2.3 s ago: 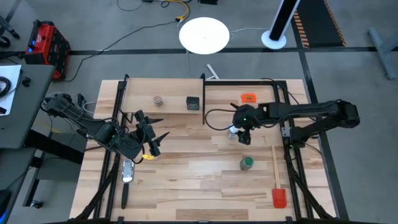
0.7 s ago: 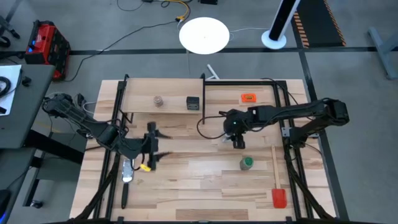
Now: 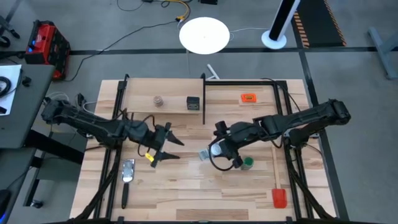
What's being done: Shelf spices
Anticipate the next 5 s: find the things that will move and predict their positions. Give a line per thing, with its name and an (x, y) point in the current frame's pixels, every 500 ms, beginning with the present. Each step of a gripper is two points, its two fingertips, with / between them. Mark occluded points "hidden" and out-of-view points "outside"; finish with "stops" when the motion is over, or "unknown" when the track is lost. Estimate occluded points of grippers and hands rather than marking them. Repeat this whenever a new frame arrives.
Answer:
spice jar with white lid: (210, 152) (199, 156) (193, 161) (191, 159) (191, 155) (190, 147) (185, 139) (184, 138) stops
robot's left gripper: (184, 147)/(180, 158) (191, 150)/(186, 160) (193, 160)/(186, 168) (195, 160)/(187, 169) (196, 158)/(192, 165) (196, 146)/(195, 154) (188, 132)/(190, 140) (187, 130)/(189, 137) (188, 129)/(190, 136) stops
robot's right gripper: (213, 156)/(209, 146) (203, 160)/(198, 151) (196, 163)/(190, 156) (192, 160)/(186, 152) (192, 158)/(186, 150) (196, 150)/(191, 140) (194, 141)/(191, 130) (193, 141)/(190, 128) (191, 142)/(188, 127) (190, 141)/(186, 127) (189, 139)/(186, 128)

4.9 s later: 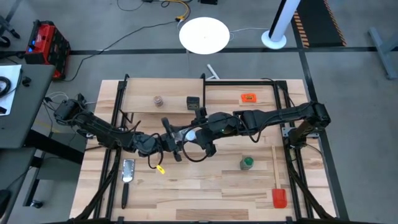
spice jar with white lid: (187, 136) (186, 135) (184, 120) (182, 98) (180, 85) (170, 96) (171, 109) (168, 116) (169, 118) (171, 123) (172, 129)
robot's left gripper: (190, 128)/(193, 136) (190, 127)/(193, 136) (184, 121)/(189, 129) (171, 117)/(177, 123) (167, 111)/(174, 119) (154, 106)/(156, 115) (165, 111)/(167, 120) (170, 111)/(173, 120) (172, 113)/(174, 122) (175, 121)/(176, 131) (175, 125)/(176, 134)
robot's right gripper: (189, 140)/(186, 127) (188, 137)/(186, 127) (189, 125)/(187, 114) (186, 104)/(185, 93) (182, 88)/(183, 78) (174, 99)/(172, 90) (171, 114)/(169, 105) (169, 115)/(168, 112) (170, 117)/(170, 117) (169, 127)/(169, 127) (172, 130)/(172, 130)

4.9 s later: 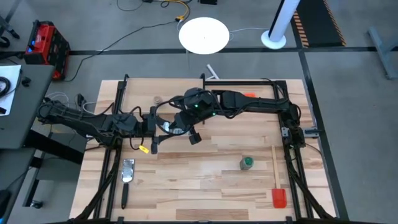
spice jar with white lid: (172, 128) (172, 133) stops
robot's left gripper: (175, 124)/(176, 134) (175, 127)/(176, 136) (171, 132)/(171, 141) (172, 131)/(173, 139) (172, 133)/(173, 139) (172, 131)/(173, 137) (172, 131)/(173, 136) (171, 129)/(172, 134) (172, 134)/(172, 134) (170, 135)/(170, 135) (157, 133)/(157, 133)
robot's right gripper: (171, 129)/(171, 129) (174, 133)/(174, 133) (175, 145)/(175, 144) (172, 144)/(172, 144) (173, 144)/(173, 144) (174, 144)/(174, 144) (174, 144)/(174, 143) (174, 144)/(174, 144) (174, 143)/(174, 143) (180, 144)/(180, 144) (184, 136)/(184, 136)

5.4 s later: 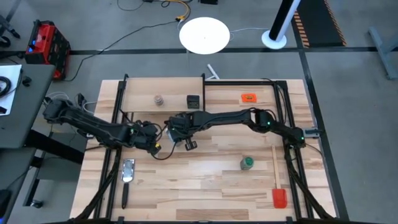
robot's left gripper: (157, 135)/(157, 135) (162, 134)/(162, 134) (161, 146)/(161, 146) (164, 138)/(164, 138) (163, 137)/(163, 137) (162, 136)/(162, 136) (165, 137)/(165, 137) (161, 142)/(161, 142) (163, 131)/(164, 131) (164, 140)/(166, 143) (165, 133)/(172, 137)
robot's right gripper: (182, 134)/(182, 134) (180, 141)/(180, 141) (180, 144)/(180, 144) (175, 144)/(175, 144) (177, 137)/(177, 137) (187, 137)/(187, 137) (177, 145)/(177, 145) (182, 145)/(182, 145) (199, 132)/(199, 132) (217, 132)/(217, 131) (221, 132)/(221, 132)

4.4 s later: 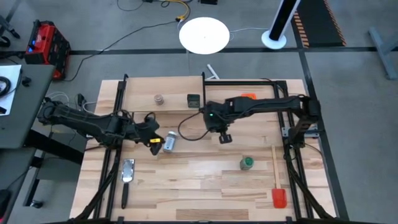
robot's left gripper: (164, 140)/(165, 142) (165, 132)/(172, 136) (167, 135)/(174, 139) (167, 136)/(174, 141) (168, 136)/(175, 140) (168, 135)/(175, 139) (167, 136)/(174, 141) (166, 138)/(173, 142) (167, 134)/(175, 139) (167, 138)/(174, 145) (171, 142)/(175, 147)
robot's right gripper: (214, 131)/(214, 131) (222, 132)/(222, 132) (218, 132)/(218, 132) (218, 132)/(218, 132) (221, 133)/(221, 133) (216, 132)/(216, 131) (212, 133)/(212, 133) (209, 133)/(209, 133) stops

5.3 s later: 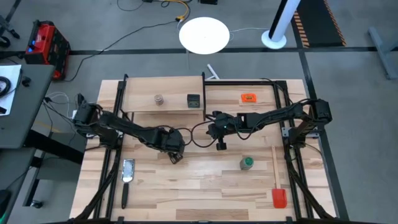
spice jar with white lid: (173, 141) (180, 135) (175, 138) (172, 138) (176, 137) (180, 138) (181, 137) (181, 129) (181, 109) (181, 94) (180, 92)
robot's left gripper: (173, 144)/(176, 149) (181, 132)/(183, 139) (176, 132)/(178, 140) (173, 133)/(175, 140) (178, 131)/(179, 139) (181, 132)/(183, 139) (182, 130)/(183, 137) (182, 128)/(184, 136) (179, 119)/(184, 131) (163, 116)/(171, 125) (148, 109)/(159, 121)
robot's right gripper: (207, 133)/(207, 133) (200, 133)/(200, 133) (192, 135)/(192, 134) (190, 140)/(188, 132) (189, 145)/(185, 132) (187, 144)/(184, 130) (187, 142)/(184, 129) (186, 140)/(183, 130) (189, 125)/(187, 114) (178, 100)/(178, 89) (180, 93)/(181, 84)

